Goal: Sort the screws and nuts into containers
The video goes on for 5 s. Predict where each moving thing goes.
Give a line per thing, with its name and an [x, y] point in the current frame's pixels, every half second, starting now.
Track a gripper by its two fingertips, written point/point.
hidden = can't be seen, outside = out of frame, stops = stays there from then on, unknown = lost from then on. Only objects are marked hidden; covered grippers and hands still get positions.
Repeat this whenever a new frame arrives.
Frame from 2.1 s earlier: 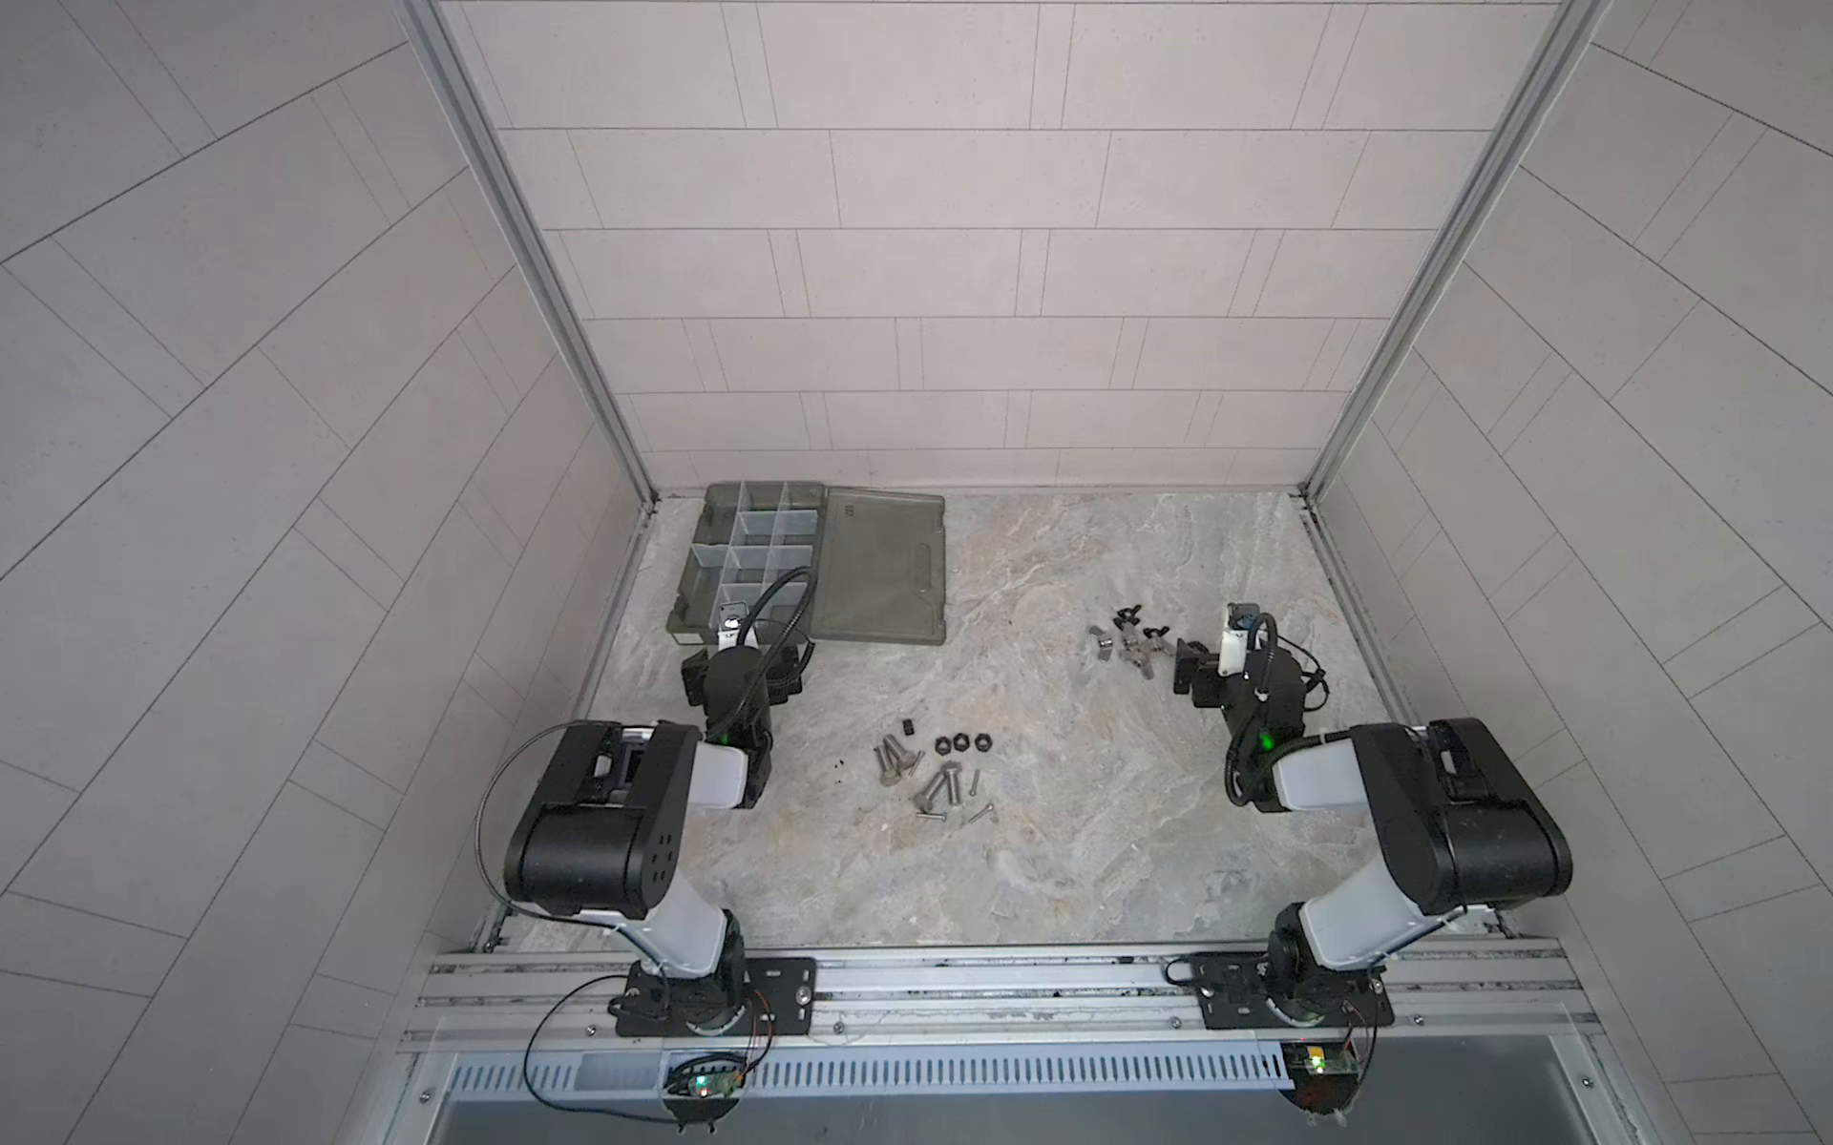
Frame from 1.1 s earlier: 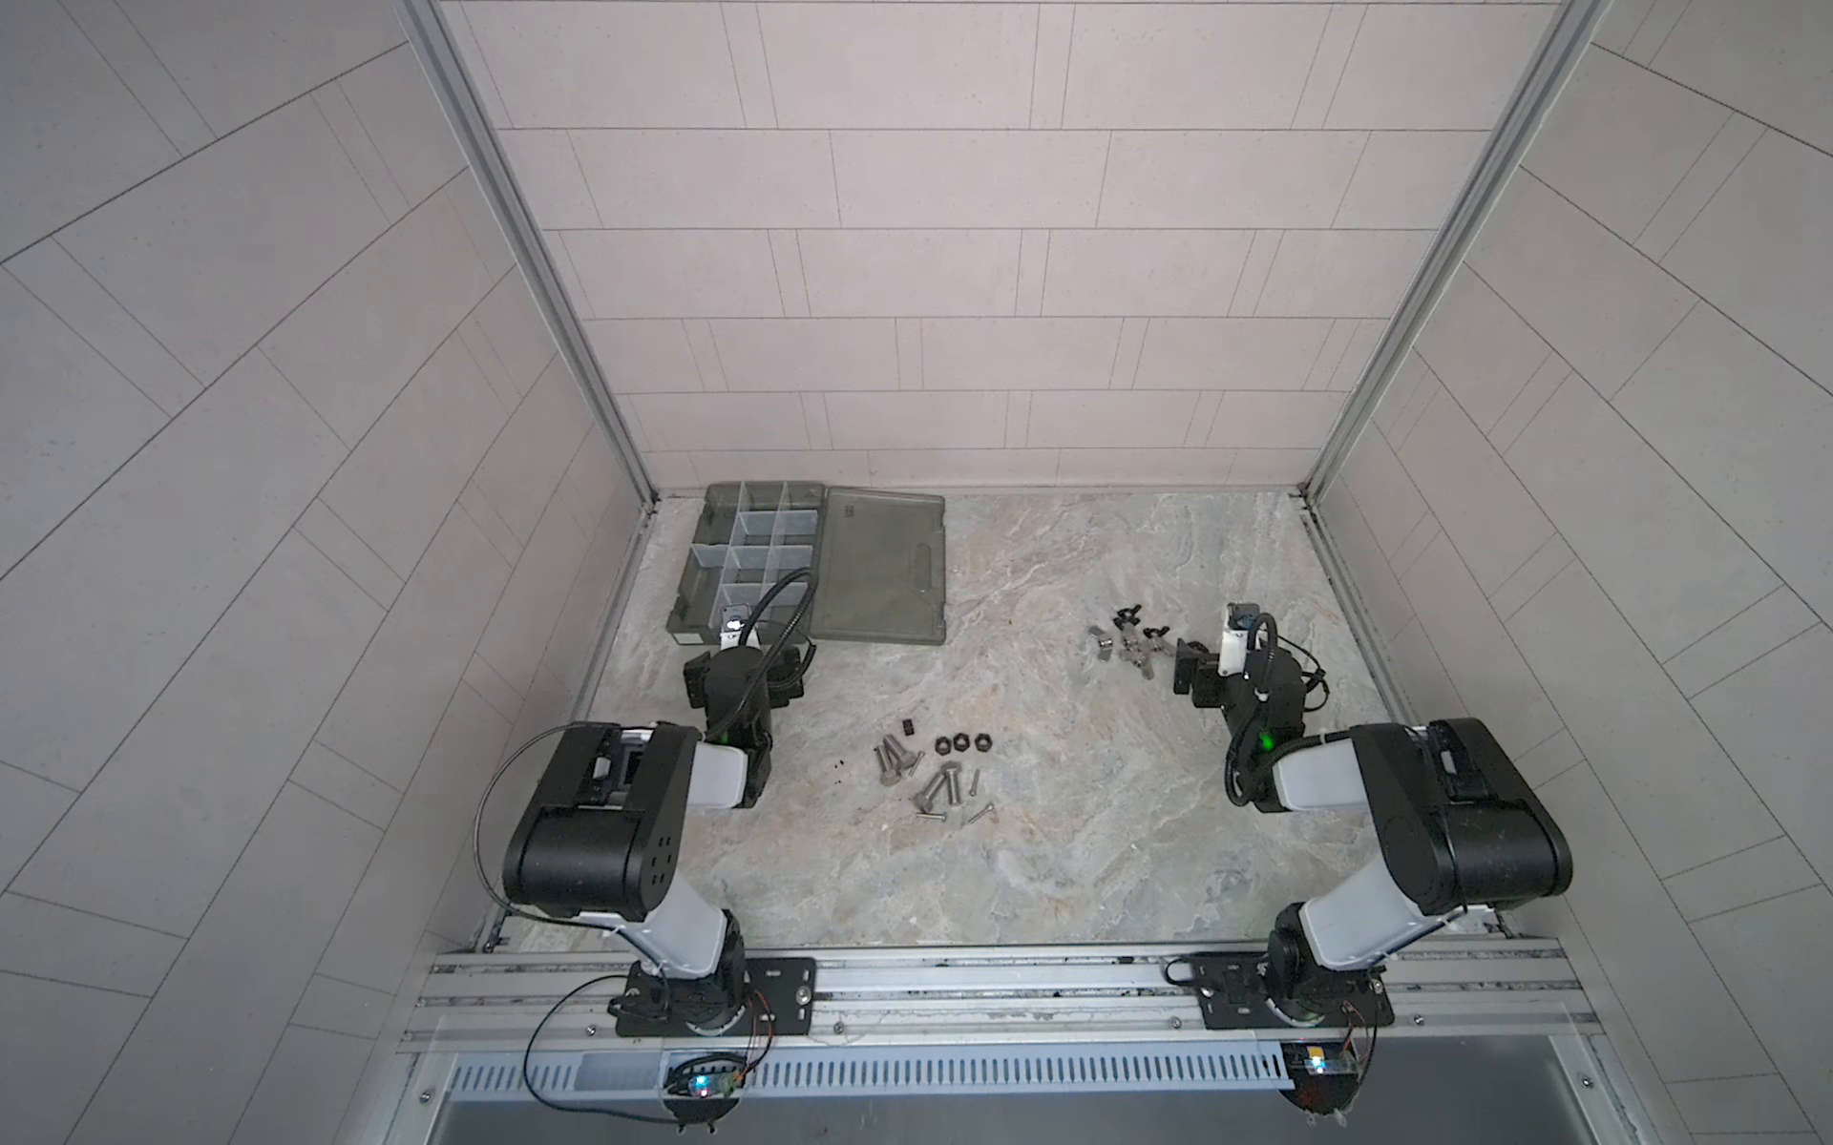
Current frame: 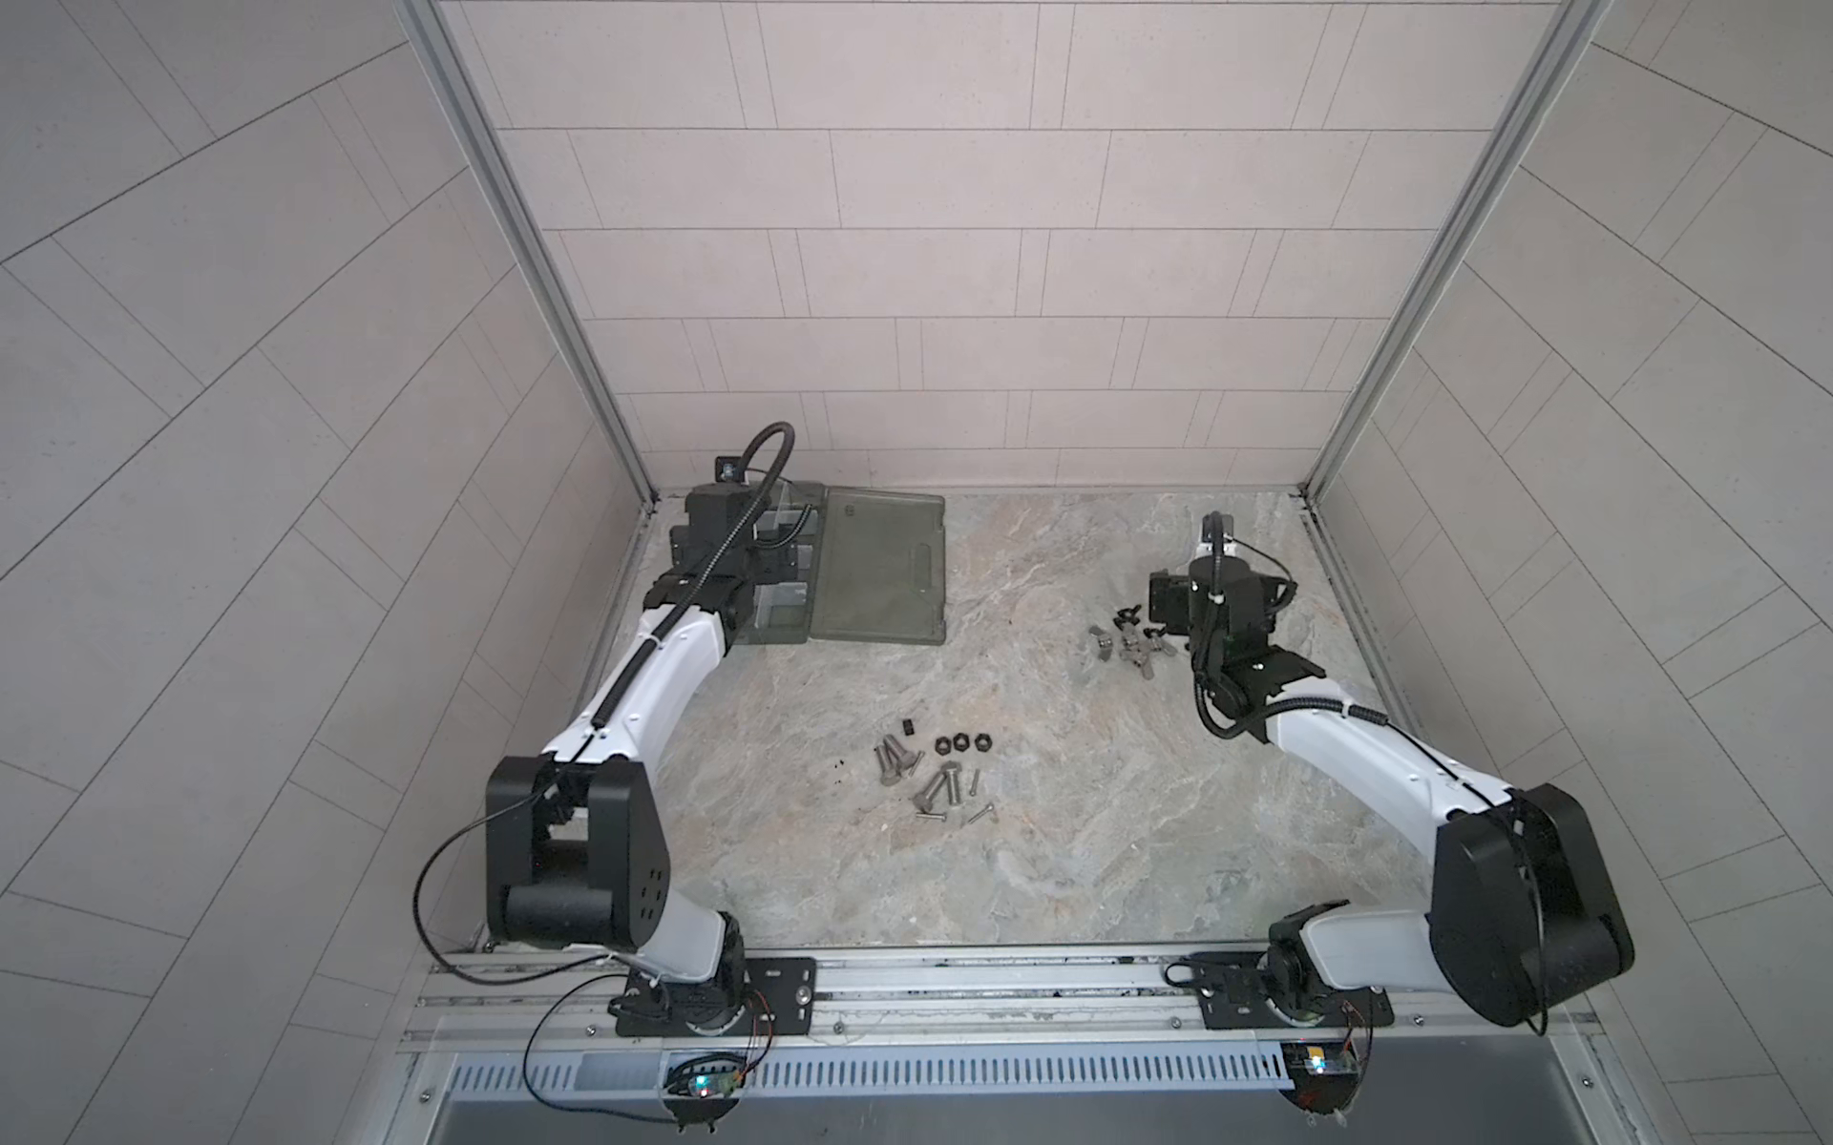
grey compartment box with open lid: [811, 564] [811, 564] [811, 564] [812, 564] [830, 563] [885, 565] [945, 583] [970, 605] stops
left gripper: [682, 544]/[785, 547] [709, 554]/[784, 559] [716, 564]/[769, 567] [717, 570]/[749, 572] [732, 570]/[754, 572] [784, 574]/[804, 575] [840, 582]/[860, 585] [864, 600]/[884, 603] [862, 607]/[882, 610] [859, 615]/[882, 618] [855, 626]/[889, 629]
right gripper: [1151, 584]/[1151, 615] [1116, 568]/[1116, 603] [1084, 589]/[1086, 626] [1079, 593]/[1082, 630] [1079, 597]/[1082, 634] [1091, 606]/[1094, 644] [1120, 619]/[1123, 656] [1139, 624]/[1139, 661] [1163, 621]/[1159, 656] [1156, 619]/[1151, 653] [1130, 610]/[1127, 645]

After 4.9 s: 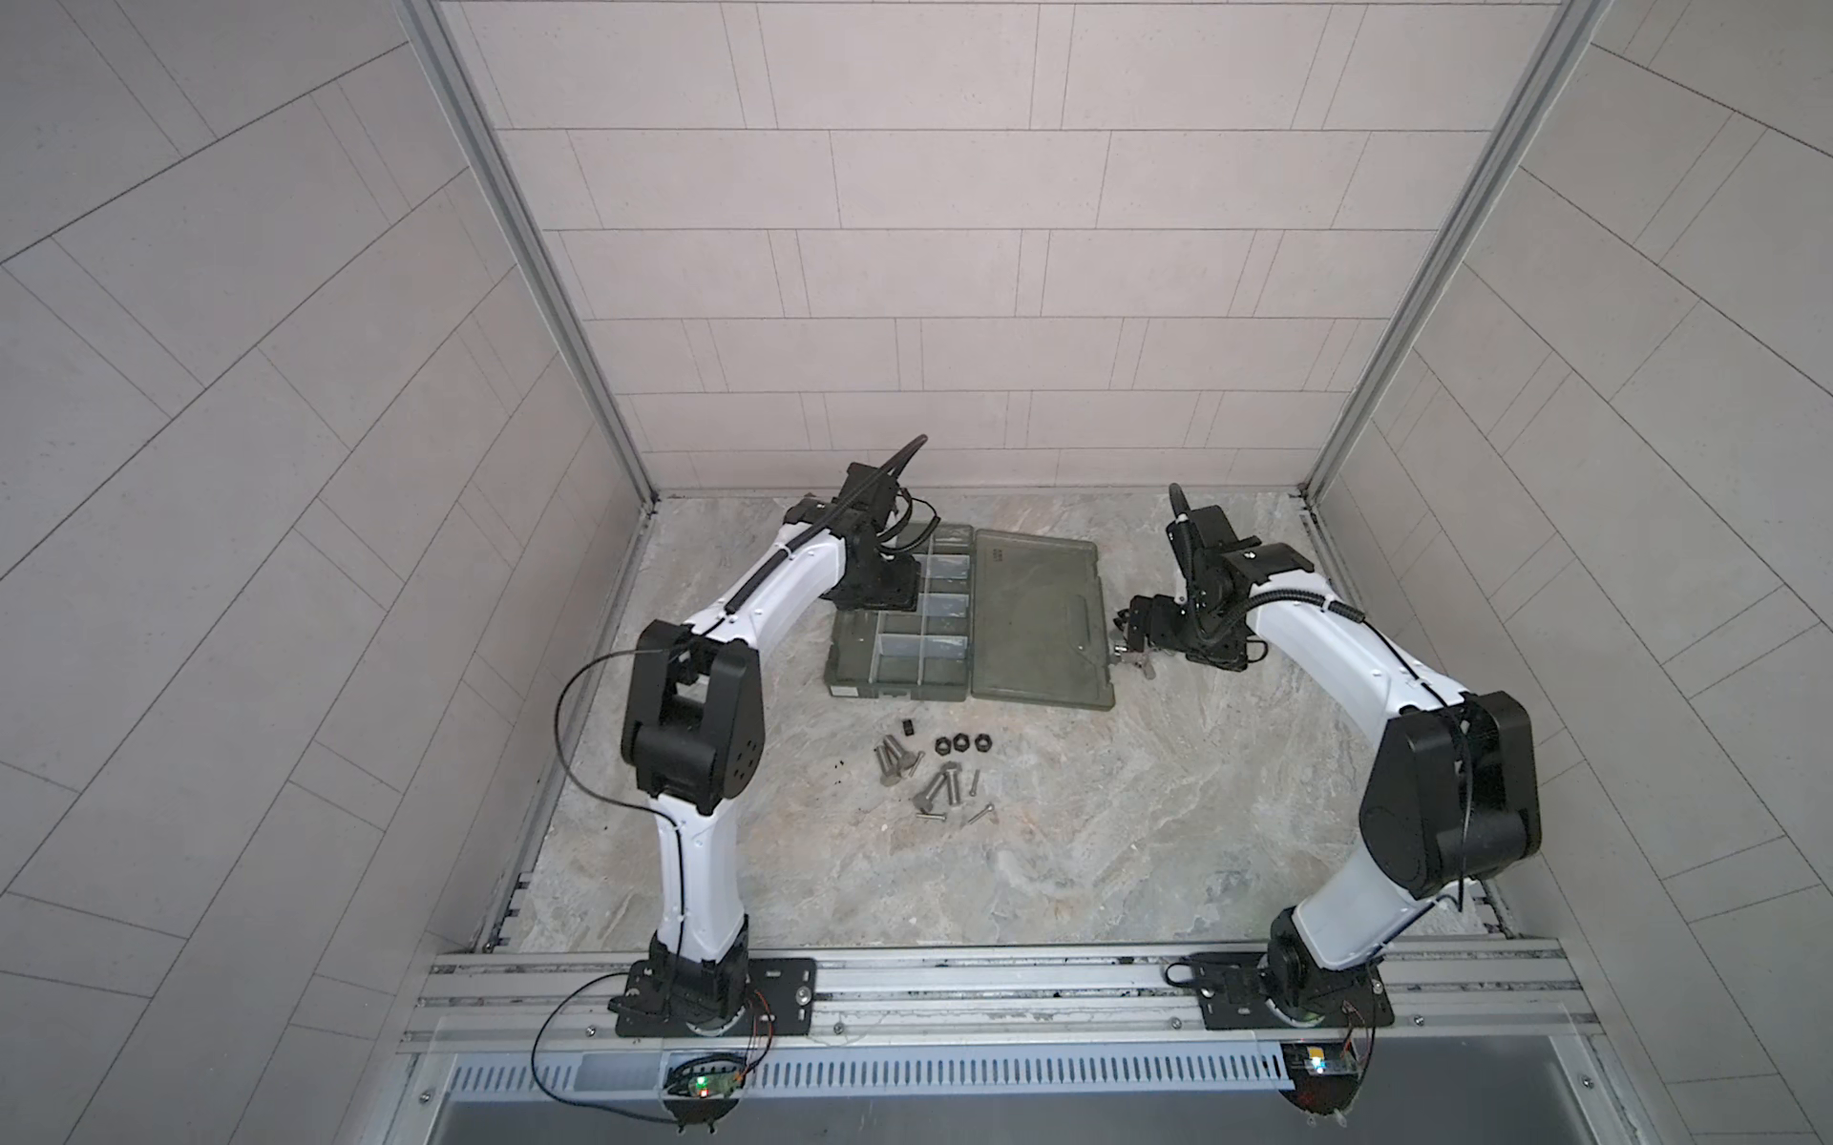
silver bolt: [885, 764] [885, 764] hidden hidden hidden [880, 757] [874, 693] [843, 652] [848, 659] [848, 661] hidden
left gripper: [859, 601]/[894, 604] [843, 714]/[877, 717] [846, 764]/[880, 767] [854, 765]/[882, 767] [862, 766]/[883, 767] [868, 753]/[886, 753] [863, 688]/[880, 688] [834, 646]/[852, 646] [836, 649]/[858, 649] [837, 652]/[865, 652] [854, 733]/[883, 733]
right gripper: [1128, 610]/[1126, 644] [1135, 618]/[1133, 656] [1142, 640]/[1142, 680] [1151, 649]/[1151, 690] [1161, 657]/[1161, 699] [1168, 663]/[1169, 706] [1162, 649]/[1164, 694] [1141, 607]/[1140, 650] [1122, 586]/[1119, 626] [1117, 590]/[1118, 630] [1120, 617]/[1122, 663]

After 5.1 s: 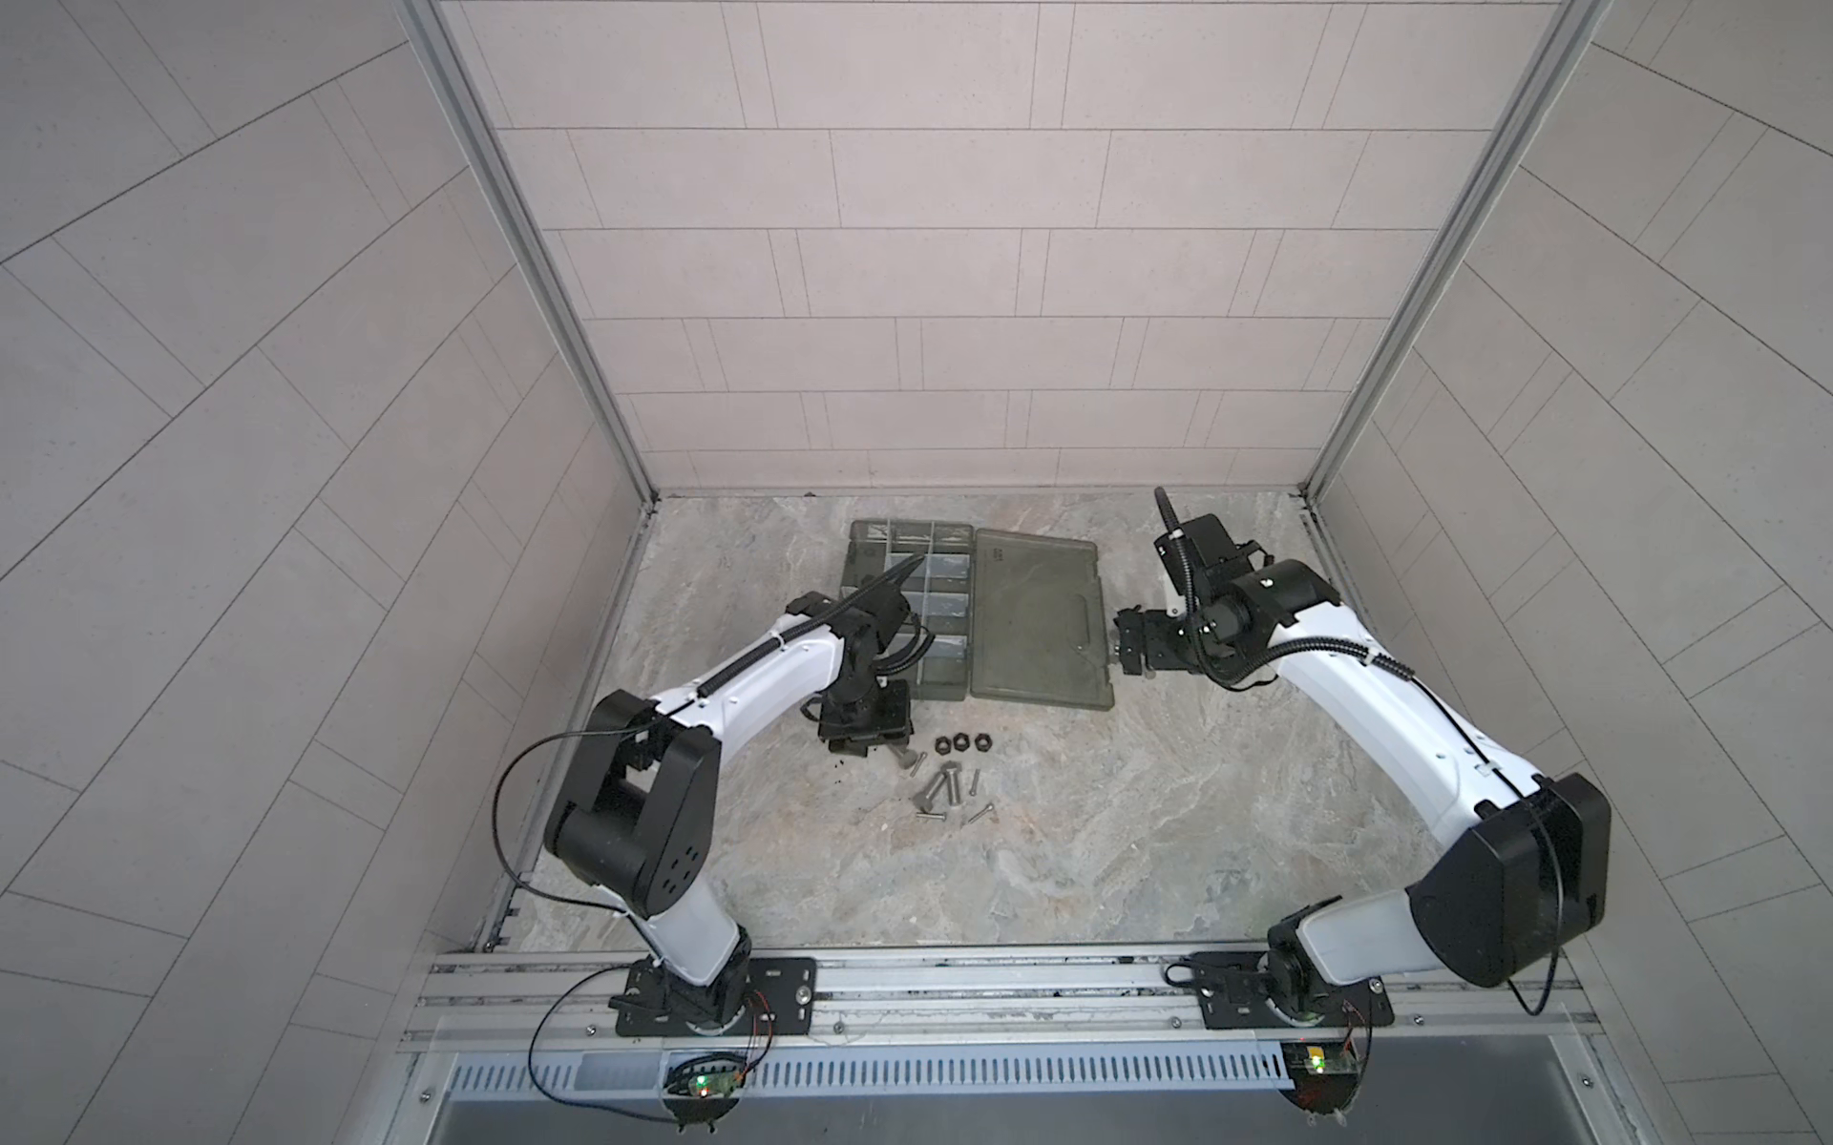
silver bolt: [902, 753] [902, 753] [902, 753] hidden hidden hidden hidden hidden [845, 656] stops
left gripper: [856, 744]/[885, 744] [871, 756]/[900, 753] [874, 759]/[902, 753] [876, 758]/[898, 753] [870, 757]/[884, 754] [855, 727]/[869, 724] [842, 667]/[856, 664] [823, 650]/[838, 647] [827, 650]/[849, 644] [808, 640]/[834, 634] [788, 646]/[813, 640]
right gripper: [1120, 621]/[1123, 667] [1141, 646]/[1147, 691] [1152, 656]/[1158, 702] [1157, 658]/[1163, 707] [1156, 658]/[1162, 707] [1147, 648]/[1153, 696] [1134, 630]/[1140, 676] [1114, 593]/[1117, 636] [1112, 595]/[1115, 638] [1105, 586]/[1108, 629] [1097, 572]/[1100, 615]

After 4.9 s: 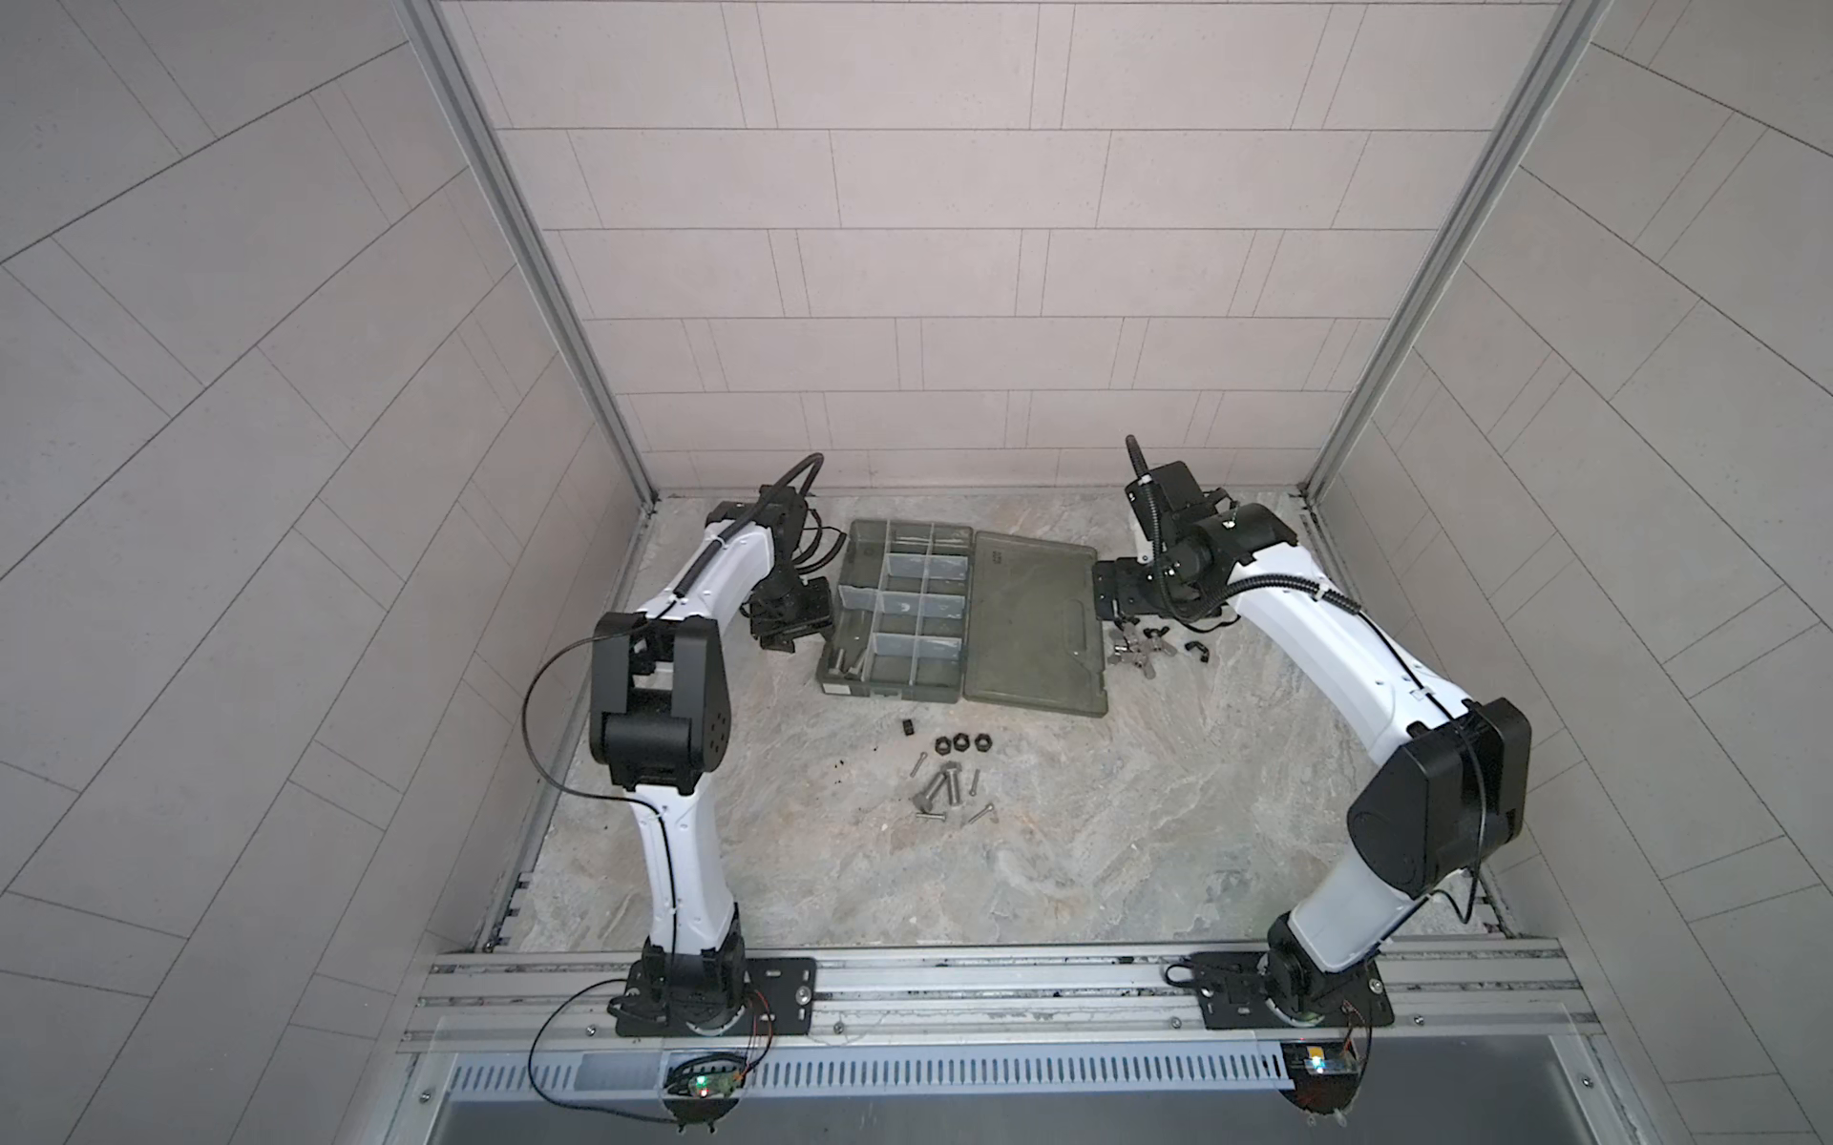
silver bolt: [931, 790] [931, 790] [931, 790] [931, 790] [931, 790] [931, 790] [929, 790] [930, 765] [936, 727] hidden hidden
left gripper: [785, 641]/[811, 635] [802, 669]/[825, 664] [812, 674]/[838, 672] [863, 709]/[892, 711] [888, 739]/[916, 745] [906, 767]/[933, 777] [916, 780]/[938, 789] [924, 756]/[941, 762] [912, 697]/[930, 702] [867, 642]/[884, 646] [837, 614]/[855, 618]
right gripper: [1097, 572]/[1100, 615] [1097, 575]/[1100, 618] [1102, 593]/[1106, 636] [1115, 621]/[1120, 667] [1131, 644]/[1136, 690] [1147, 664]/[1153, 712] [1154, 673]/[1160, 720] [1151, 664]/[1156, 710] [1136, 637]/[1142, 684] [1114, 604]/[1119, 648] [1098, 585]/[1104, 628]

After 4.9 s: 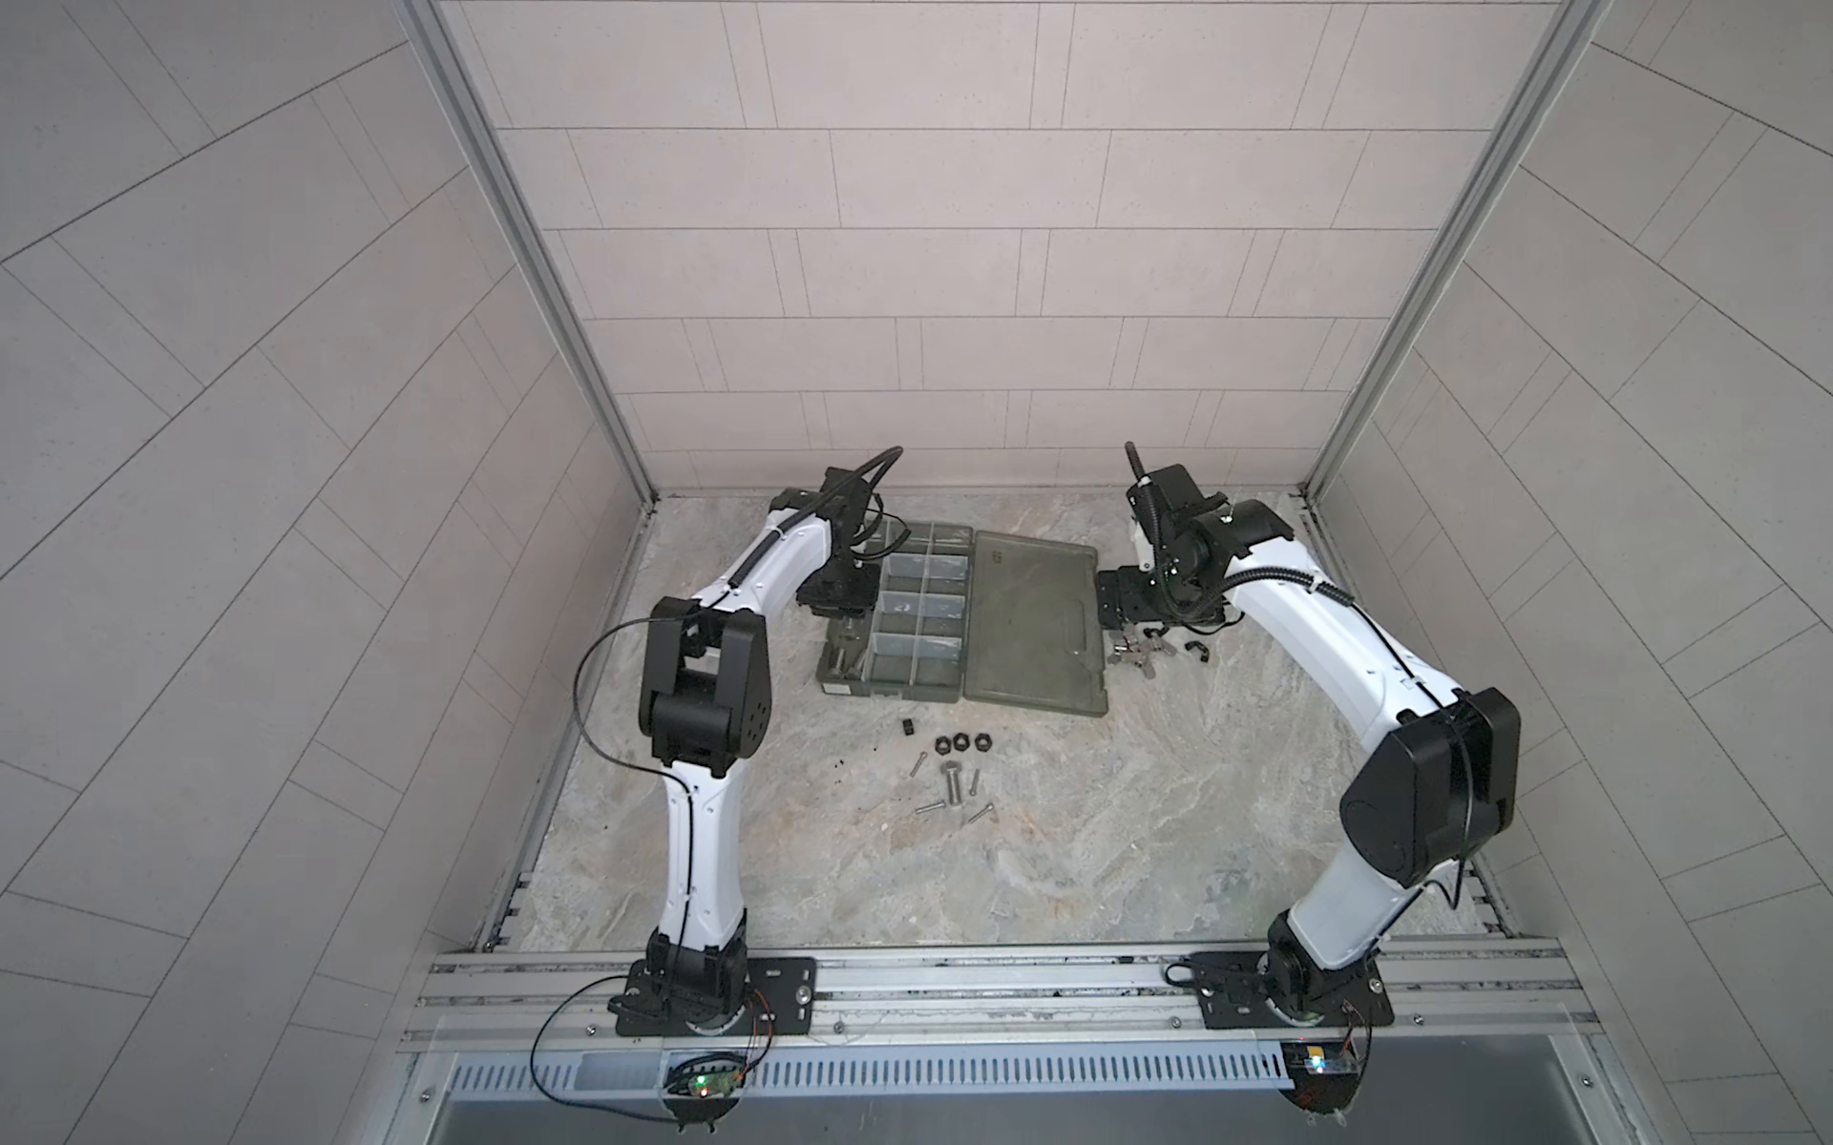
silver bolt: [954, 781] [954, 781] [954, 781] [954, 781] [954, 781] hidden hidden hidden hidden hidden [854, 638]
left gripper: [833, 610]/[851, 613] [850, 634]/[875, 639] [897, 735]/[925, 740] [931, 772]/[960, 778] [941, 780]/[963, 784] [932, 754]/[951, 757] [918, 719]/[937, 722] [905, 684]/[922, 687] [839, 621]/[856, 621] stops
right gripper: [1097, 581]/[1103, 624] [1102, 603]/[1107, 645] [1130, 650]/[1138, 696] [1153, 677]/[1162, 725] [1159, 684]/[1168, 732] [1140, 683]/[1155, 724] [1114, 682]/[1139, 713] [1088, 681]/[1123, 701] [1020, 610]/[1051, 618] [962, 561]/[988, 567] [947, 574]/[973, 575]

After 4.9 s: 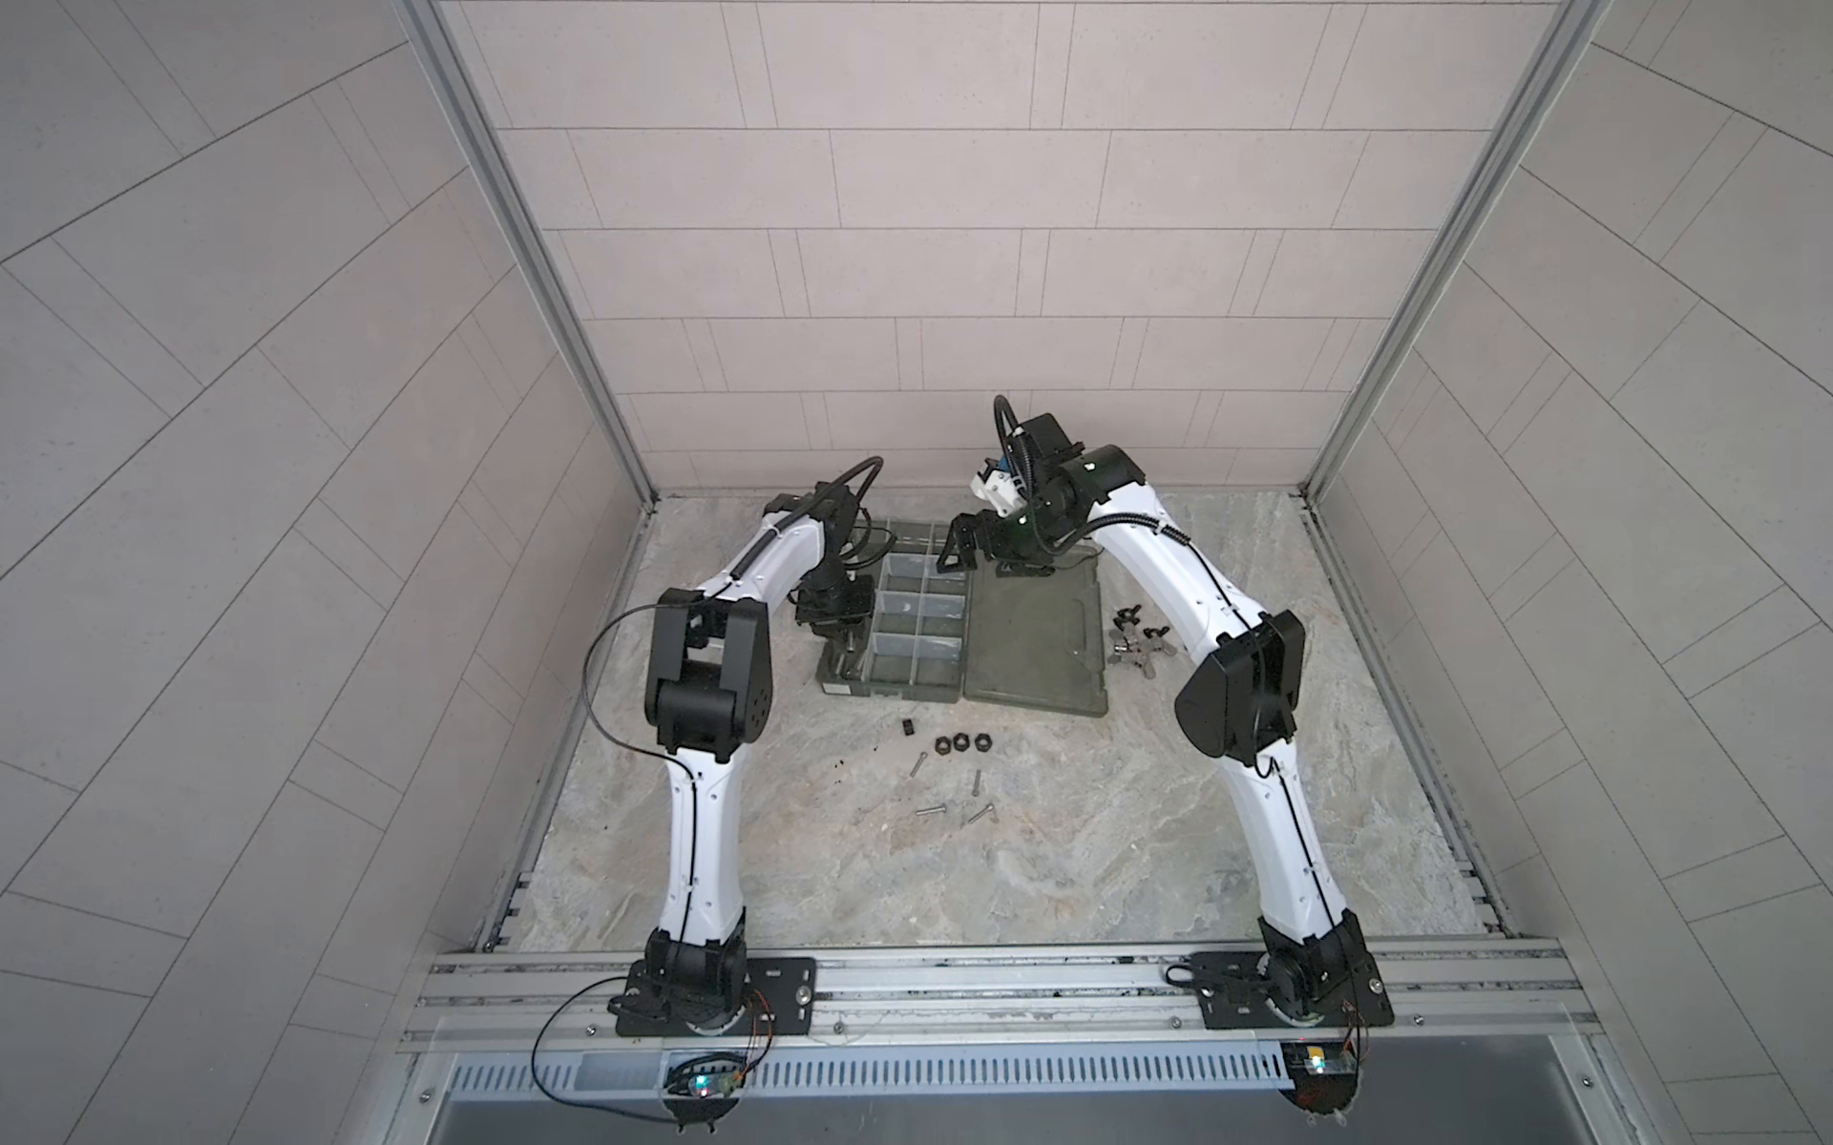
left gripper: [833, 630]/[859, 630] [828, 618]/[856, 618] [894, 721]/[922, 724] [891, 729]/[920, 732] [891, 727]/[919, 727] [893, 727]/[914, 727] [895, 707]/[914, 707] [901, 675]/[918, 675] [897, 626]/[914, 626] [888, 605]/[905, 605] [885, 610]/[907, 610]
right gripper: [939, 564]/[965, 567] [977, 613]/[1002, 610] [1051, 681]/[1083, 687] [1089, 713]/[1120, 733] [1099, 708]/[1131, 728] [1103, 704]/[1131, 724] [1101, 701]/[1131, 720] [1099, 691]/[1130, 710] [1084, 651]/[1114, 668] [1075, 618]/[1103, 629] [1080, 608]/[1106, 617]

